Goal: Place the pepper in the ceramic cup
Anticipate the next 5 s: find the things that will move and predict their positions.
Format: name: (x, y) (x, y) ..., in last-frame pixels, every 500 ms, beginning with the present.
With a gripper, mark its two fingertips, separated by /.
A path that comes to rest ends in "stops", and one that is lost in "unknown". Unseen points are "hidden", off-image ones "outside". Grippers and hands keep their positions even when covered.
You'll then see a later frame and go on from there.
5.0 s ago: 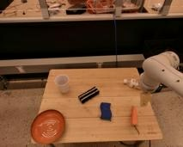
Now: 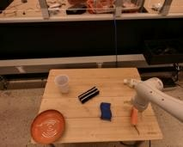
robot gripper: (125, 102)/(141, 118) (125, 103)/(141, 118) (125, 103)/(142, 118) (125, 103)/(142, 119) (125, 104)/(142, 119) (125, 104)/(143, 120) (125, 105)/(143, 120) (125, 105)/(144, 120) (125, 106)/(144, 121) stops

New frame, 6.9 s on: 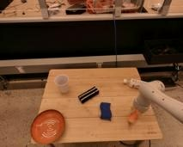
orange pepper with green stem: (134, 116) (133, 116) (132, 115) (130, 110) (126, 106) (121, 102) (116, 98) (107, 96) (98, 94) (90, 92) (84, 90)
robot gripper: (133, 111)/(139, 115) (132, 110)/(139, 114) (132, 110)/(138, 114) (129, 105)/(135, 109) (125, 101)/(131, 105) (120, 97)/(126, 101) (115, 93)/(122, 96) (105, 90)/(112, 94) (96, 89)/(102, 92) (88, 87)/(95, 89) (82, 85)/(88, 88)

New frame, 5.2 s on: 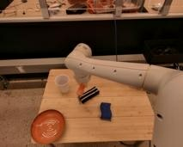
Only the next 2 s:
orange pepper with green stem: (81, 89) (77, 88) (74, 87) (71, 85) (69, 84)
robot gripper: (79, 84)/(86, 87) (75, 83)/(81, 86) (72, 82)/(78, 84) (68, 80)/(75, 83) (66, 80)/(73, 82)

